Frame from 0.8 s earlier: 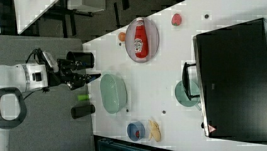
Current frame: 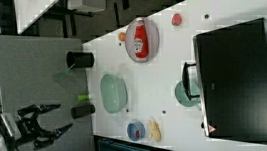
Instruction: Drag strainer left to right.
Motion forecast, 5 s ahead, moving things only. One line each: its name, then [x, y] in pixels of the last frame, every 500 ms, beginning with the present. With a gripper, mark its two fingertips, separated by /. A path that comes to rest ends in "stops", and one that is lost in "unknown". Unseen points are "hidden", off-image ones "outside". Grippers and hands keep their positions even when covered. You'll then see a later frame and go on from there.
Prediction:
green oval strainer: [113, 93] [113, 93] [113, 93] [113, 93] [113, 93] [113, 93] [114, 93] [119, 92] [124, 91] [133, 90] [142, 90]
robot gripper: [61, 106]/[73, 124] [76, 100]/[85, 117] [92, 95]/[97, 110] [106, 90]/[108, 104] [111, 87]/[113, 102] [116, 84]/[118, 100] [117, 82]/[119, 99] [122, 81]/[124, 98] [128, 80]/[129, 97] [138, 79]/[139, 97] [147, 78]/[149, 97]

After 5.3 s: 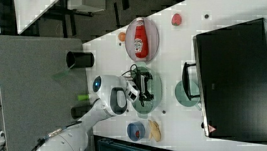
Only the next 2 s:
green oval strainer: [146, 90] [151, 90] [156, 89] stops
robot gripper: [153, 78]/[154, 97] [159, 77]/[160, 97] [165, 77]/[167, 97] [160, 78]/[164, 96] [156, 79]/[161, 96]

